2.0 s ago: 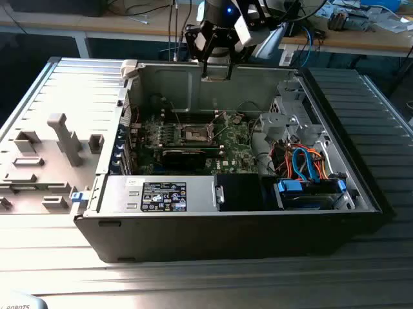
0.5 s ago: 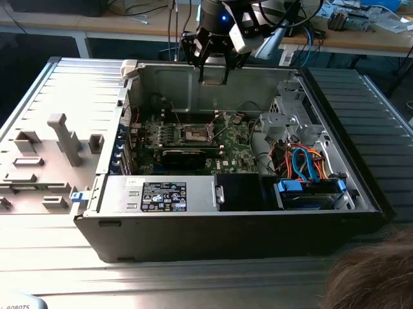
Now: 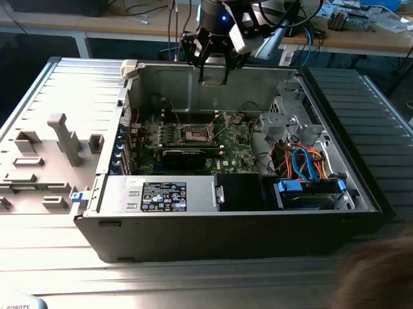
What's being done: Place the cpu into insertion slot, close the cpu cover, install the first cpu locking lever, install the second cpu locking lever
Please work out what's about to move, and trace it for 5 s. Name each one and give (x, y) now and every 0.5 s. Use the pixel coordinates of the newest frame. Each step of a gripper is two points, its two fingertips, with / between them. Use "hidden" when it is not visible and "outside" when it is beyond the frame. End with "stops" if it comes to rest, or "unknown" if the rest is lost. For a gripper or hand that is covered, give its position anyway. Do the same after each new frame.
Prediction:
silver cpu chip: (213, 79) (213, 79) (211, 80) (208, 81) (208, 82) (207, 82) (206, 83) stops
gripper: (222, 83)/(202, 82) (222, 83)/(202, 82) (219, 84)/(199, 83) (218, 85)/(198, 84) (217, 86)/(197, 85) (216, 87)/(196, 86) (216, 87)/(195, 86) stops

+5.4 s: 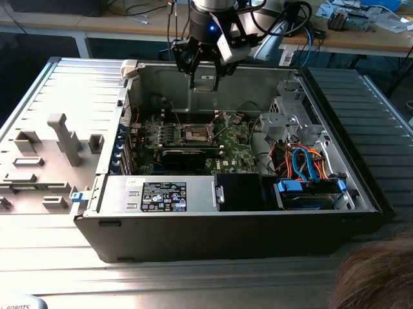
silver cpu chip: (204, 85) (204, 85) (204, 86) (203, 86) (202, 88) (201, 91) (200, 94) (200, 98) (199, 101) (199, 105) (198, 109)
gripper: (214, 89)/(194, 88) (213, 90)/(193, 89) (213, 90)/(193, 89) (213, 91)/(193, 89) (212, 92)/(192, 91) (210, 94)/(190, 94) (209, 97)/(189, 97) (208, 101)/(188, 100) (207, 104)/(188, 104) (207, 108)/(188, 108) (207, 111)/(188, 111)

